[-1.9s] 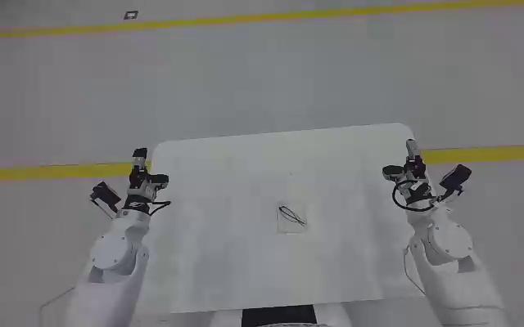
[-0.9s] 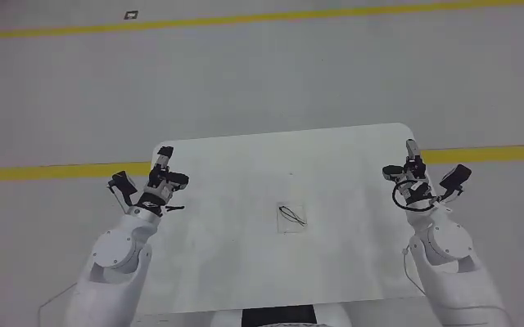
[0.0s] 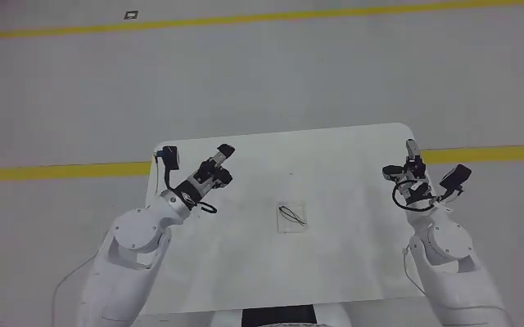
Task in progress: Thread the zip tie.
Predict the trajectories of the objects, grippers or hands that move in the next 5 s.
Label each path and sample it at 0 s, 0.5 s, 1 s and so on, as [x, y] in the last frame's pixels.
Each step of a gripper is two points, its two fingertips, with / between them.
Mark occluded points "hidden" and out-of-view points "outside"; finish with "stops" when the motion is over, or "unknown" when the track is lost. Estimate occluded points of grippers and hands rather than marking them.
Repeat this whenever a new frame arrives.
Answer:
robot's left gripper: [224, 167]/[229, 142] [240, 188]/[259, 167] [254, 200]/[285, 191] [254, 199]/[285, 188] [254, 199]/[292, 207] [258, 196]/[295, 209] [263, 195]/[300, 216] [263, 195]/[300, 216] [262, 200]/[302, 218] [266, 200]/[306, 219] [266, 198]/[305, 222]

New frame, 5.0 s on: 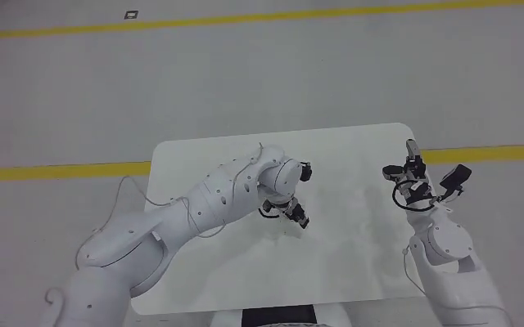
robot's left gripper: [266, 198]/[305, 222] [266, 195]/[304, 220] [276, 195]/[316, 217] [273, 196]/[313, 218] [274, 196]/[313, 221] [276, 199]/[313, 219] [281, 206]/[305, 219] [279, 209]/[300, 221] [276, 204]/[295, 215] [277, 200]/[295, 211] [280, 207]/[298, 218]

